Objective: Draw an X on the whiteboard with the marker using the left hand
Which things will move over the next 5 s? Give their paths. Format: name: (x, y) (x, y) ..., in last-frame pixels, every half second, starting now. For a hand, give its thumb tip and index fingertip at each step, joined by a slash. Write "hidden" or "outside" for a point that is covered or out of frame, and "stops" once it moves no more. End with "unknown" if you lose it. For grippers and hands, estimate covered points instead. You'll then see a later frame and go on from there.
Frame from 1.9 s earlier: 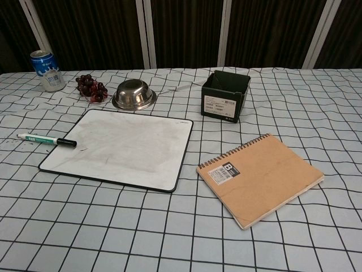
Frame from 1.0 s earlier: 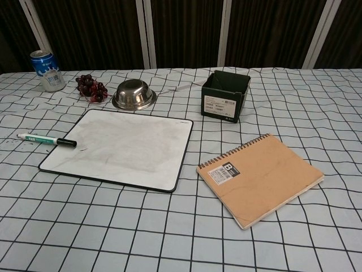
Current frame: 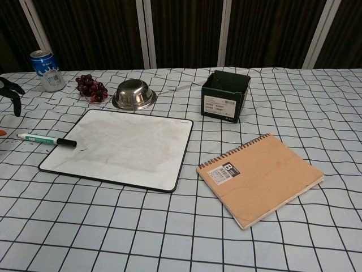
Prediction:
green and white marker with black cap: (47, 140) (47, 140) (49, 139) (58, 113) (95, 87) (147, 100) (156, 106) (153, 111) (134, 104) (122, 84) (145, 94)
left robot hand: (6, 133)/(18, 116) (37, 142)/(45, 128) (47, 145)/(50, 135) (59, 120)/(58, 110) (99, 96)/(92, 83) (152, 110)/(148, 98) (160, 115)/(162, 106) (157, 121)/(158, 111) (137, 112)/(135, 102) (128, 90)/(129, 82) (149, 103)/(150, 94)

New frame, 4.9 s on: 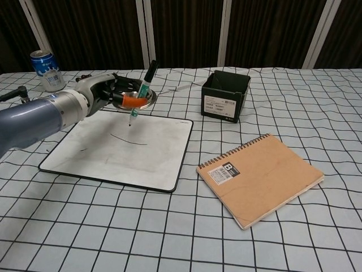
green and white marker with black cap: (143, 92) (155, 101) (146, 108) (127, 111) (121, 90) (136, 86) (153, 102) (158, 107) (158, 109) (156, 108) (143, 102)
left robot hand: (147, 101)/(148, 93) (159, 109)/(158, 100) (149, 116)/(146, 107) (130, 119)/(130, 111) (126, 99)/(128, 92) (140, 95)/(140, 87) (156, 110)/(154, 100) (162, 115)/(160, 107) (162, 117)/(159, 108) (160, 116)/(157, 108) (146, 110)/(143, 100)

